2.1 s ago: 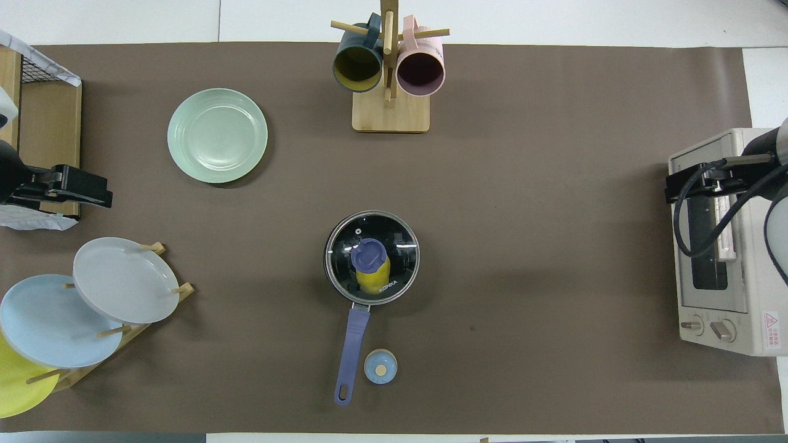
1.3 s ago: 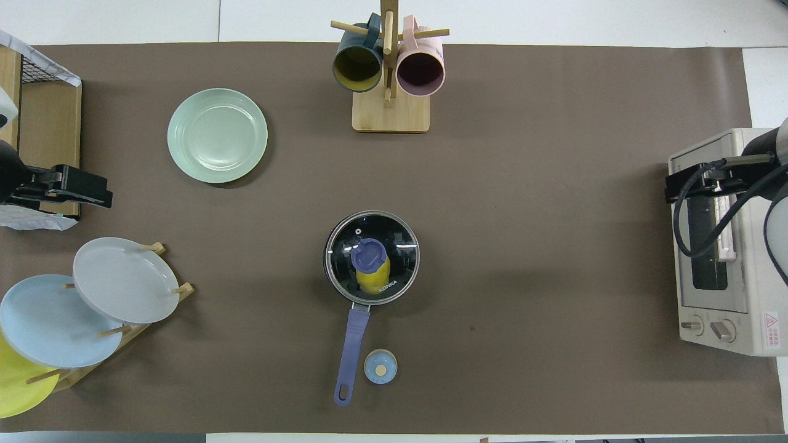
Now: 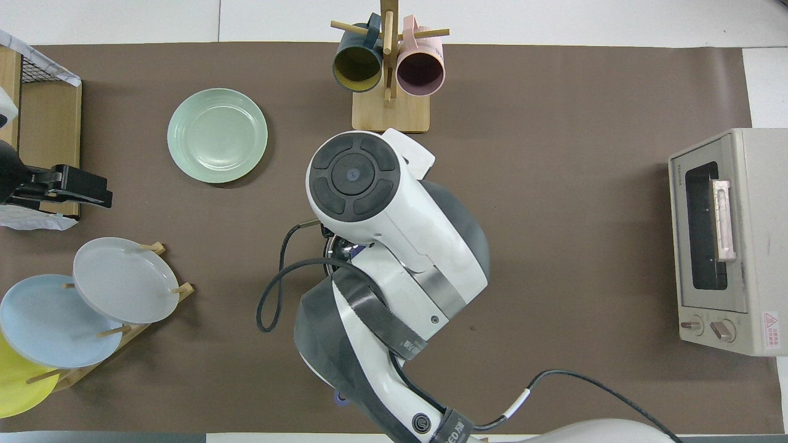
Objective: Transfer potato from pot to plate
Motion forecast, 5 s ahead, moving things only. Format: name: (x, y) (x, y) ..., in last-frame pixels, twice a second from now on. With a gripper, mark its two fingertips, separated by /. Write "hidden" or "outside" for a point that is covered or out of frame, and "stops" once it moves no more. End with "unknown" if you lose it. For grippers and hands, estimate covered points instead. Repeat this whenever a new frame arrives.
glass lid with blue knob: (372, 257) hidden hidden (372, 257) (375, 254) (408, 221) (538, 186) (570, 202) (570, 217) stops
robot's left gripper: (103, 198)/(35, 200) (103, 198)/(35, 200) (103, 198)/(35, 200) (103, 198)/(35, 200) (103, 198)/(35, 200) (104, 198)/(35, 200) (164, 192)/(97, 195) (351, 241)/(295, 247) (383, 250)/(336, 255) (386, 257)/(340, 261) (391, 261)/(347, 264)
robot's right gripper: (404, 215)/(350, 225) (386, 229)/(336, 240) (389, 240)/(342, 252) (386, 242)/(347, 252) (383, 243)/(351, 251) (429, 199)/(395, 211) (555, 163)/(525, 178) (584, 189)/(556, 203) (590, 193)/(556, 210) (671, 164)/(614, 183) (711, 173)/(647, 188)

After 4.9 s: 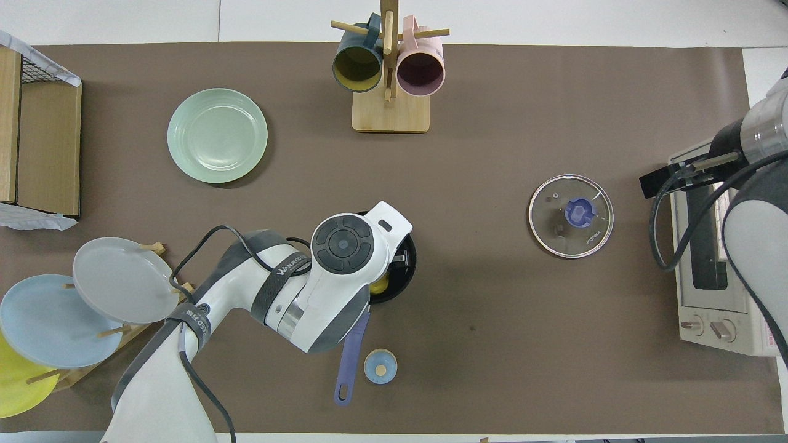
yellow potato: (373, 269) (373, 270) (370, 270) (319, 243) (212, 188) (186, 141) (208, 130) (216, 131) stops
robot's left gripper: (392, 260)/(347, 264) (390, 264)/(348, 267) (383, 265)/(354, 267) (350, 235)/(315, 241) (187, 154)/(151, 159) (200, 118)/(171, 121) (224, 122)/(195, 124) (214, 116)/(169, 116) (93, 114)/(29, 120) (83, 195)/(15, 200) (84, 200)/(12, 202)
robot's right gripper: (708, 173)/(644, 189) (713, 175)/(649, 189) (732, 179)/(668, 189) (744, 185)/(680, 193) stops

